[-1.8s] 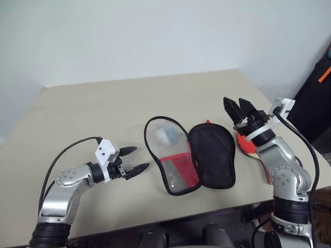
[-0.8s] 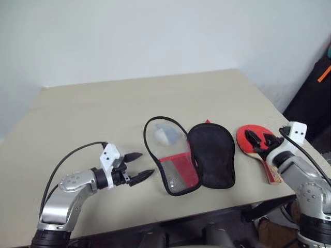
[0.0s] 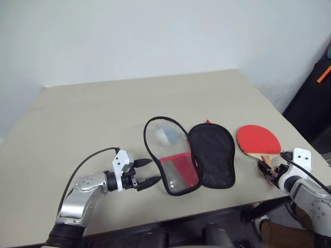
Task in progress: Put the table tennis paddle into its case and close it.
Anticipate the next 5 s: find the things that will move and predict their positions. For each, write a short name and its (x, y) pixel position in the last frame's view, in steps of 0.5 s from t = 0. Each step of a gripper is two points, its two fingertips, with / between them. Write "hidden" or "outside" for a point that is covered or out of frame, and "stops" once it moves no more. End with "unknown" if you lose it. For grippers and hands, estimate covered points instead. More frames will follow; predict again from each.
red table tennis paddle: (260, 148) (262, 147) (243, 135) (215, 138) (209, 145) (211, 146) stops
red and black paddle case: (190, 156) (190, 156) (190, 156) (190, 156) (190, 156) (192, 155) (193, 154) (198, 153) (210, 150) (213, 153) (213, 153)
left gripper: (153, 160)/(162, 178) (153, 162)/(163, 179) (155, 162)/(164, 179) (157, 161)/(166, 179) (159, 160)/(168, 178) (162, 158)/(171, 176) (166, 154)/(174, 174) (175, 146)/(186, 164) (190, 154)/(200, 165) (206, 148)/(219, 157) (205, 150)/(210, 154)
right gripper: (258, 162)/(275, 166) (260, 163)/(271, 165) (244, 154)/(251, 155) (219, 156)/(226, 156) (213, 162)/(220, 161) (214, 162)/(222, 160) (215, 159)/(227, 158) (235, 130)/(252, 132) (259, 120)/(276, 130) (277, 124)/(289, 136) (274, 125)/(287, 137)

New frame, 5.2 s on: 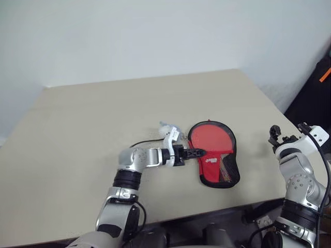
red table tennis paddle: (213, 147) (214, 147) (217, 147) (214, 154) (209, 163) (206, 168) (204, 168) stops
red and black paddle case: (214, 153) (215, 153) (218, 153) (215, 161) (211, 171) (207, 177) (204, 177) stops
blue plush zipper charm: (170, 133) (170, 133) (172, 133) (168, 137) (164, 142) (161, 145) stops
left gripper: (204, 151)/(206, 153) (211, 158)/(216, 160) (213, 165)/(209, 167) (206, 175)/(204, 177) (200, 187)/(197, 189) (195, 193)/(191, 194) (193, 188)/(189, 190) (193, 183)/(188, 186) (184, 162)/(189, 166) (188, 156)/(199, 173) (185, 159)/(195, 178)
right gripper: (274, 126)/(285, 137) (277, 130)/(287, 142) (282, 132)/(291, 144) (284, 134)/(292, 145) (283, 135)/(292, 146) (281, 136)/(290, 146) (279, 136)/(288, 146) (277, 135)/(287, 145) (258, 118)/(276, 127) (237, 110)/(255, 115) (180, 116)/(193, 114)

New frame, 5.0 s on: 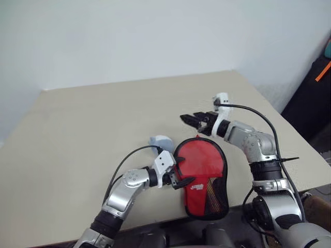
blue plush zipper charm: (161, 146) (160, 146) (171, 138) (184, 127) (218, 122) (239, 140) (243, 166) (247, 194) (244, 209) (241, 193) (238, 183)
right gripper: (180, 116)/(193, 114) (161, 144)/(171, 138) (171, 137)/(177, 132) (184, 126)/(188, 122) (218, 121)/(221, 118) (240, 138)/(243, 136) (243, 164)/(246, 163) (248, 194)/(251, 192) (244, 210)/(248, 207) (242, 192)/(246, 190) (239, 177)/(246, 177)

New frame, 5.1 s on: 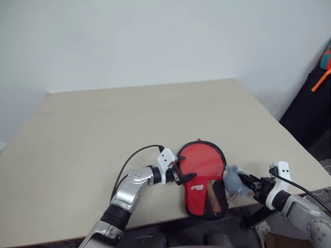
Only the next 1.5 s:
left gripper: (186, 158)/(197, 174) (184, 157)/(196, 173) (172, 155)/(184, 169) (139, 160)/(149, 177)
right gripper: (238, 175)/(246, 175) (239, 162)/(251, 163) (245, 139)/(252, 140) (238, 122)/(242, 120)

